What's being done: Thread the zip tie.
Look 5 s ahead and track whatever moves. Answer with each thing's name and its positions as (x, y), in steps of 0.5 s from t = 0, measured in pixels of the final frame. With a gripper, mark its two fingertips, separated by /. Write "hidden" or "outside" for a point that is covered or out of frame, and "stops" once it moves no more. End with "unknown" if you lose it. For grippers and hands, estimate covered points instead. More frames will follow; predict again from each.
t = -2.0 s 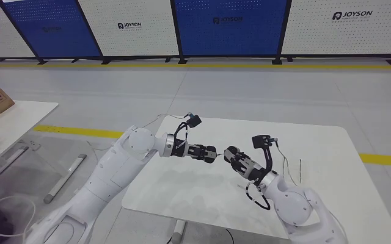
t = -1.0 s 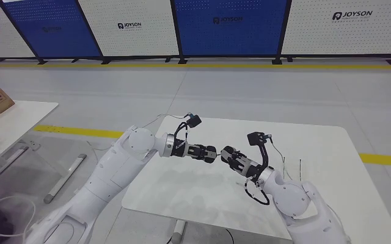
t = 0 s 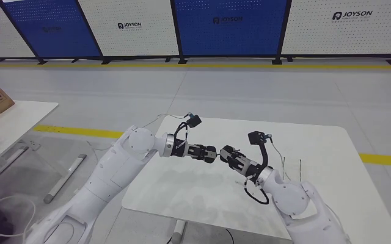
robot's right gripper: (220, 151)/(220, 151) (217, 152)/(229, 152) (223, 154)/(229, 154) (225, 152)/(225, 152) (221, 152)/(221, 152) (219, 153)/(219, 153) (221, 153)/(221, 153) (222, 154)/(222, 154) (225, 153)/(225, 153) stops

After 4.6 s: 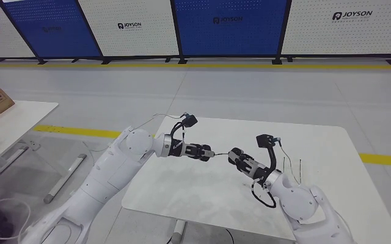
black zip tie: (227, 153) (227, 153) (225, 154) (227, 151) (227, 146) (230, 143) (233, 142) (234, 143) (236, 143) stops
robot's left gripper: (212, 154)/(216, 155) (215, 156)/(215, 156) (216, 156)/(217, 157) (216, 154)/(216, 155) (218, 149)/(218, 149) (221, 147)/(221, 147) (223, 146)/(223, 145) (225, 144)/(225, 144) (226, 146)/(226, 146) (227, 149)/(227, 149) (227, 151)/(227, 150)
robot's right gripper: (228, 153)/(228, 153) (228, 152)/(228, 152) (224, 154)/(224, 154) (223, 152)/(228, 153) (229, 158)/(250, 160) (231, 158)/(257, 155) (230, 157)/(255, 154) (227, 152)/(240, 149) (226, 150)/(237, 148) (227, 149)/(234, 148) (229, 149)/(231, 149)

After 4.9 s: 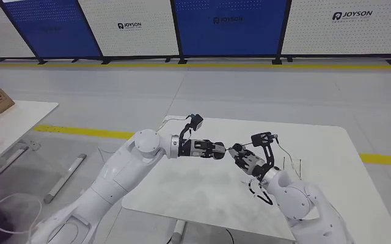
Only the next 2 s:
black zip tie: (237, 146) (233, 148) (233, 148) (231, 148) (228, 148)

